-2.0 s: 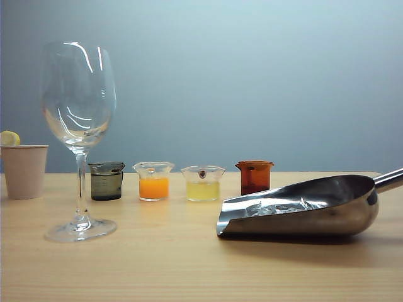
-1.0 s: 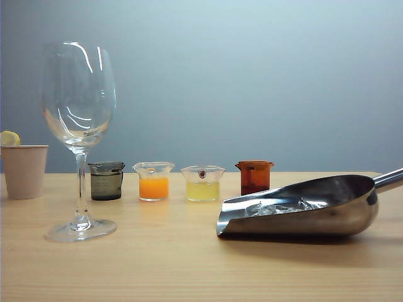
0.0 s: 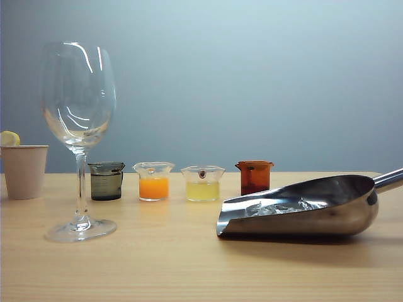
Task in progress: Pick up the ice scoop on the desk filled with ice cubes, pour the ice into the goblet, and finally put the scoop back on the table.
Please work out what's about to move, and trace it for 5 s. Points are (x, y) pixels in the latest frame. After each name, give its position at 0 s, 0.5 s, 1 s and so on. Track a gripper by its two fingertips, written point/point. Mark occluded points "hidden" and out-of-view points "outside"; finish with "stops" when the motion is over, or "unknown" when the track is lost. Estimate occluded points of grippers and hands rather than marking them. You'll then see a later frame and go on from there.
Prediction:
metal ice scoop: (310, 207) (310, 207) (310, 207) (310, 207) (310, 207) (309, 206) (306, 202) (311, 201) (299, 158) (260, 79) (234, 31)
pile of clear ice cubes: (286, 213) (286, 213) (286, 213) (286, 213) (286, 213) (286, 212) (283, 209) (286, 206) (281, 177) hidden hidden
single clear ice cube: (259, 213) (259, 213) (259, 213) (259, 213) (259, 213) (259, 212) (256, 210) (259, 208) (253, 176) hidden hidden
robot's left gripper: outside outside outside outside outside outside outside outside outside (16, 0)/(16, 0) (13, 1)/(13, 1)
robot's right gripper: outside outside outside outside outside (385, 141)/outside (387, 159)/(399, 179) outside (378, 146)/(381, 153) (328, 75)/(330, 82) (306, 39)/(308, 45)

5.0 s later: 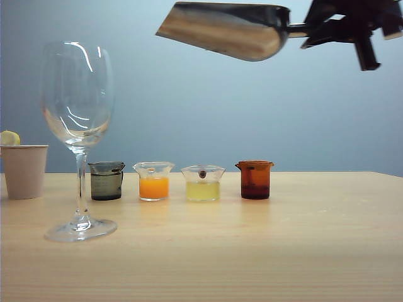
metal ice scoop: (234, 30) (179, 21) (174, 22) (171, 24) (168, 25) (158, 30) (162, 36) (165, 38) (168, 35) (169, 27) (165, 28)
single clear ice cube: hidden hidden hidden hidden hidden hidden hidden hidden hidden (107, 43) (61, 70)
robot's right gripper: (304, 38)/(305, 45) (249, 31)/(251, 37) (238, 35)/(240, 41) (232, 34)/(234, 40) (228, 31)/(231, 37) (219, 32)/(222, 37) (220, 34)/(222, 39) (222, 34)/(225, 40) (223, 32)/(226, 37) (224, 21)/(227, 27) (219, 22)/(222, 28)

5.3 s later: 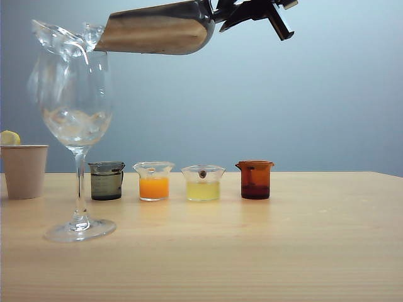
metal ice scoop: (163, 28) (163, 30) (165, 29) (167, 28) (195, 24) (236, 23) (288, 56) (343, 105) (389, 150) (399, 175) (402, 178)
pile of clear ice cubes: (74, 82) (76, 85) (77, 88) (77, 89) (73, 98) (71, 107) stops
single clear ice cube: (38, 83) (5, 284) (1, 288) stops
robot's right gripper: (218, 22)/(221, 27) (218, 22)/(221, 27) (219, 20)/(223, 26) (220, 20)/(223, 26) (226, 13)/(230, 19) (281, 0)/(285, 5) (334, 34)/(338, 39) (375, 86)/(380, 92) outside outside outside

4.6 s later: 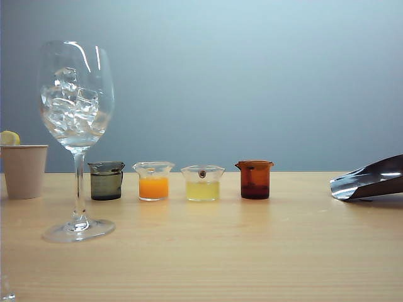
metal ice scoop: (400, 175) (402, 180) (402, 181) stops
robot's left gripper: outside outside outside outside outside outside outside (0, 131)/(0, 131) (6, 135)/(6, 135) outside outside
robot's right gripper: outside outside outside outside outside (393, 0)/(393, 1) (389, 40)/(390, 41) (394, 99)/(395, 100) outside outside outside

